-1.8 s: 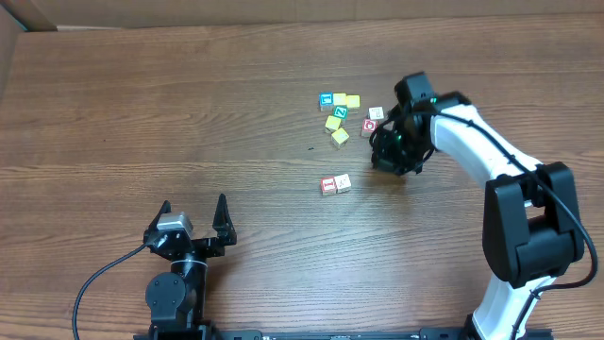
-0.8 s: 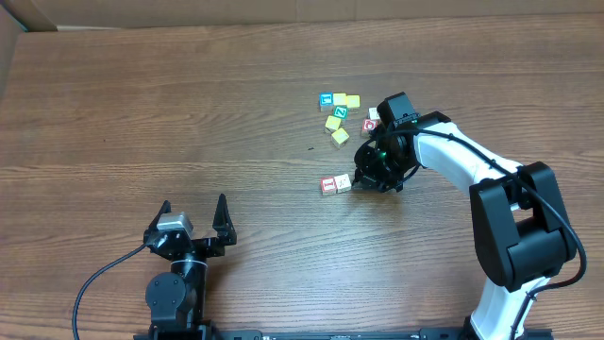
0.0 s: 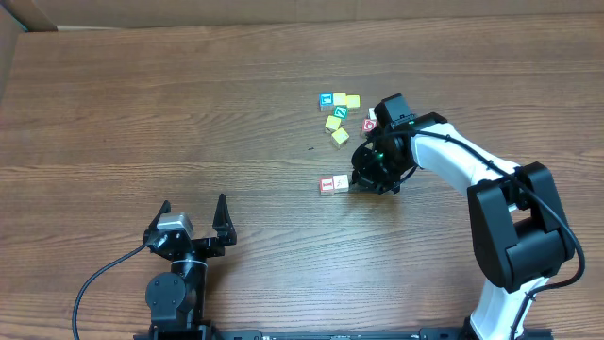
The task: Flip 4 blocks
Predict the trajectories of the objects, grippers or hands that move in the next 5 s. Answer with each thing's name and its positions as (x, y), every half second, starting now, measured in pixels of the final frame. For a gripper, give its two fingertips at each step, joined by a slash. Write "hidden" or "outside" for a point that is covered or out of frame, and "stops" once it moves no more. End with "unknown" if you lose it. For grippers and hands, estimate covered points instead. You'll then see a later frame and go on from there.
robot's right gripper: (351, 188)/(351, 188) (353, 195)/(353, 195) (353, 153)/(353, 153) (337, 163)/(338, 163) (341, 164)/(341, 163) (340, 175)/(340, 175) (336, 164)/(336, 164) (321, 155)/(321, 155) (322, 172)/(322, 172) stops

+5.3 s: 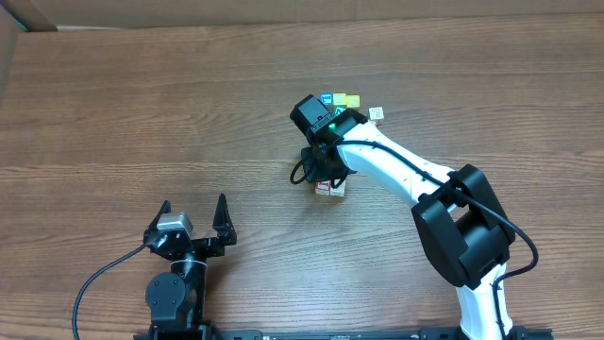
robot's right gripper: (324, 173)/(324, 173) (318, 169)/(318, 169) (313, 174)/(313, 174) (306, 158)/(307, 158) (311, 180)/(311, 180) (315, 182)/(315, 182) (317, 184)/(317, 184) (304, 149)/(323, 143) (368, 110)/(396, 117) (359, 123)/(381, 128) (364, 125)/(381, 129)

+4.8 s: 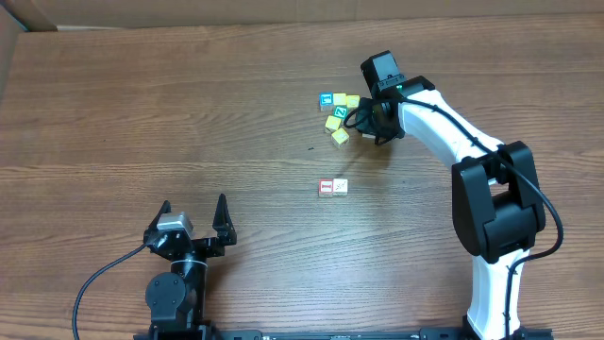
red letter Q block: (369, 128) (370, 130) (374, 136) (379, 156) (370, 174) (368, 183) (366, 189) (365, 189) (363, 190) stops
robot's right gripper: (366, 125)/(379, 128) (367, 128)/(380, 130) (370, 131)/(380, 133) (378, 154)/(388, 156) (362, 171)/(373, 172) (359, 179)/(371, 180) (355, 180)/(374, 182) (392, 180)/(392, 180) (376, 193)/(376, 193) (369, 194)/(369, 194) (368, 186)/(368, 186)

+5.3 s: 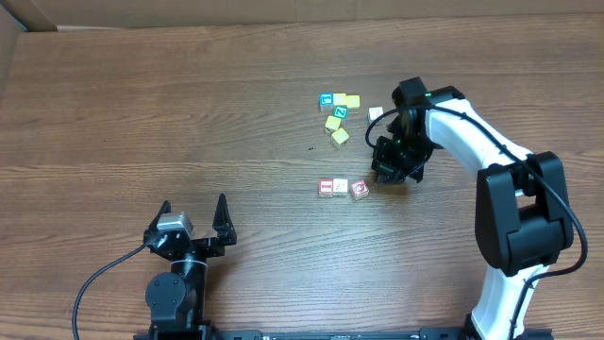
robot's right gripper: (376, 183)/(376, 183) (369, 195)/(369, 195) (366, 194)/(366, 194) (363, 191)/(363, 191) (366, 183)/(366, 183) (361, 196)/(361, 196) (356, 205)/(356, 205) (356, 205)/(356, 205) (353, 201)/(353, 201) (352, 200)/(352, 200) (355, 166)/(357, 166)

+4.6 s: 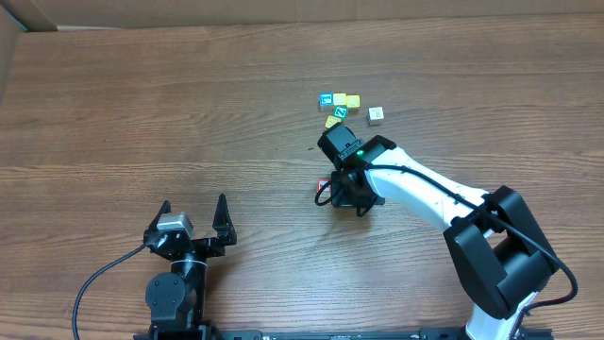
robot's right gripper: (353, 200)/(353, 200) (359, 147)/(361, 147) (388, 167)/(388, 167) (366, 186)/(366, 186) (363, 187)/(363, 187) (361, 117)/(389, 123) (370, 103)/(399, 104) (370, 112)/(396, 111) (368, 110)/(393, 109) (371, 116)/(387, 115) (378, 129)/(387, 128)

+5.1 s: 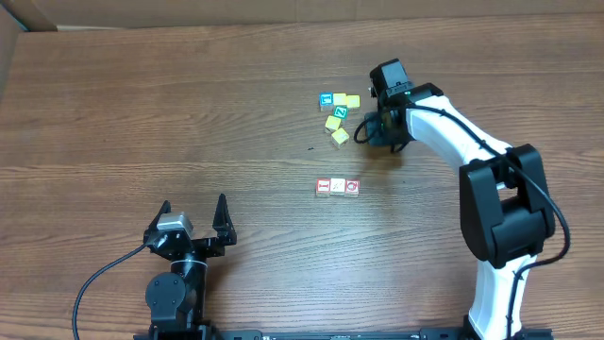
white engraved block: hidden (386, 169) (385, 170) (382, 172) (380, 176) (379, 180) (377, 183) stops
robot's left gripper: (172, 204)/(219, 197) (172, 204)/(219, 197) (172, 204)/(219, 197) (174, 205)/(220, 198) (176, 207)/(222, 200) (176, 207)/(222, 200) (179, 199)/(228, 197) (219, 144)/(241, 142) (281, 173)/(281, 173) (299, 185)/(299, 185) (309, 186)/(309, 186)
robot's right gripper: (377, 137)/(387, 136) (381, 167)/(391, 166) (381, 169)/(391, 169) (377, 171)/(387, 172) (374, 176)/(383, 178) (375, 180)/(385, 181) (372, 179)/(382, 180) (373, 180)/(383, 181) (373, 181)/(383, 182) (373, 180)/(383, 182) (368, 181)/(387, 184)

